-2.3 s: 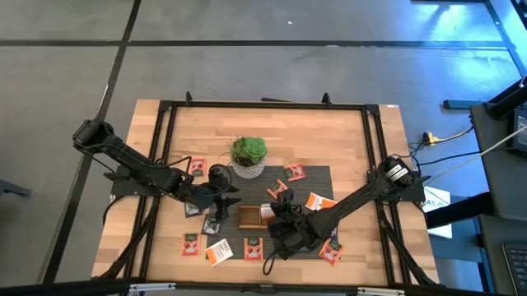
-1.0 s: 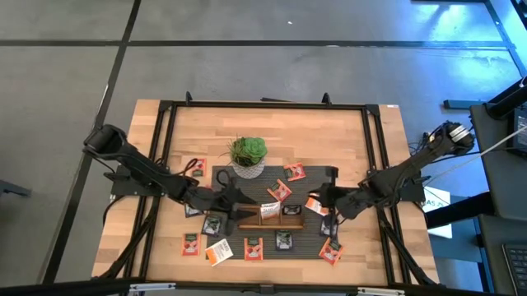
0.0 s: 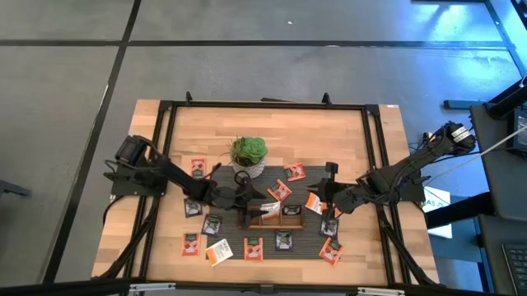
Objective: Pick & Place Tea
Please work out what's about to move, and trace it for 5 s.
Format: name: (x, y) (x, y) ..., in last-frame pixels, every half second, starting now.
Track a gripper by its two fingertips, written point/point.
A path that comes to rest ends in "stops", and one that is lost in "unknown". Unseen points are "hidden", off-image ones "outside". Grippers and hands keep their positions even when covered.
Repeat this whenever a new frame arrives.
robot's left gripper: (268, 199)/(269, 212) (267, 201)/(269, 214) (272, 203)/(273, 216) (272, 204)/(273, 215) (272, 205)/(272, 210) (272, 207)/(272, 208) (275, 206)/(275, 207) (275, 205)/(275, 207) (275, 207)/(275, 209) (276, 203)/(276, 205) (273, 199)/(273, 201)

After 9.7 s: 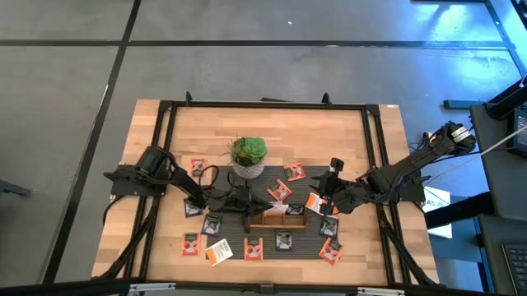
red tea bag: (294, 172) (294, 172) (294, 172) (294, 172) (294, 172) (294, 172) (294, 170) (293, 168) (293, 165) (294, 158) (295, 155)
robot's left gripper: (274, 206)/(274, 206) (274, 205)/(274, 205) (274, 199)/(274, 203) (266, 190)/(267, 196) (252, 185)/(253, 191) stops
robot's right gripper: (309, 185)/(311, 179) (309, 185)/(311, 179) (310, 185)/(311, 179) (307, 179)/(309, 173) (299, 155)/(304, 145) (295, 161)/(301, 153) (296, 167)/(300, 159) (298, 165)/(300, 161) (300, 158)/(300, 158) (297, 150)/(298, 149) (286, 155)/(289, 146)

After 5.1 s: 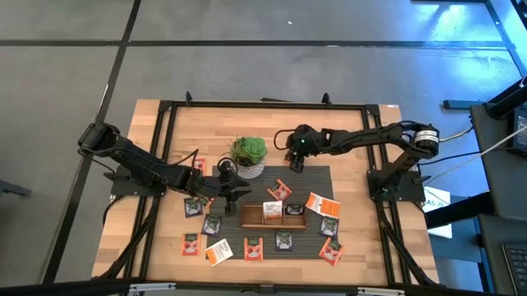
potted succulent plant: (248, 157) (248, 157) (248, 157) (248, 157) (249, 156) (258, 151) stops
robot's left gripper: (251, 185)/(252, 191) (251, 185)/(252, 191) (251, 185)/(252, 191) (256, 186)/(257, 192) (273, 178)/(275, 183) (289, 170)/(291, 176) (289, 170)/(290, 175) (296, 168)/(296, 173) stops
robot's right gripper: (286, 155)/(289, 146) (289, 155)/(291, 149) (291, 152)/(291, 152) (290, 158)/(291, 155) (290, 158)/(291, 155) (290, 158)/(291, 155) (291, 159)/(292, 156) (291, 159)/(292, 156) (300, 153)/(302, 150) (304, 155)/(306, 152) (305, 154)/(307, 151)

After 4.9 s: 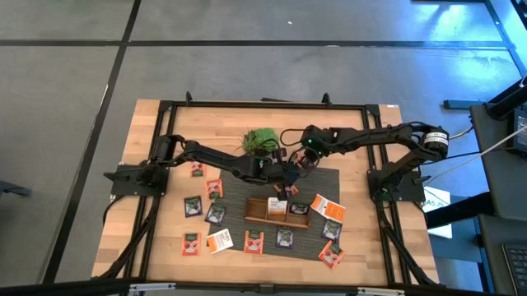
red tea bag: (302, 160) (301, 159) (301, 160) (301, 160) (301, 159) (303, 155) (308, 157) (307, 169) (309, 178) (309, 184) (307, 184)
robot's left gripper: (294, 170)/(295, 175) (294, 171)/(295, 176) (295, 172)/(296, 178) (295, 172)/(296, 178) (295, 172)/(296, 177) (295, 170)/(296, 175) (293, 165)/(294, 171) (301, 177)/(303, 182) stops
robot's right gripper: (305, 154)/(308, 150) (303, 158)/(307, 151) (303, 161)/(309, 153) (308, 161)/(310, 158) (308, 157)/(308, 157) (311, 151)/(311, 150) (315, 154)/(315, 154) (316, 167)/(316, 167) (318, 179)/(318, 179) stops

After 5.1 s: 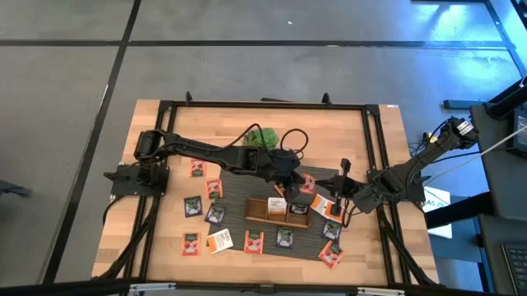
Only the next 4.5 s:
red tea bag: (307, 184) (300, 188) (278, 195) (257, 201) (258, 202) stops
robot's left gripper: (304, 179)/(304, 180) (297, 189)/(297, 189) (265, 195)/(265, 195) (255, 200)/(255, 200) (256, 202)/(256, 202) (257, 202)/(257, 202) (258, 199)/(257, 203) (268, 189)/(267, 194) (261, 195)/(259, 201) (260, 196)/(258, 201)
robot's right gripper: (315, 182)/(316, 182) (318, 190)/(319, 181) (318, 187)/(321, 176) (316, 180)/(320, 170) (316, 178)/(320, 169) (316, 178)/(320, 168) (316, 178)/(320, 168) (316, 180)/(320, 170) (317, 182)/(320, 173) (320, 191)/(322, 182)

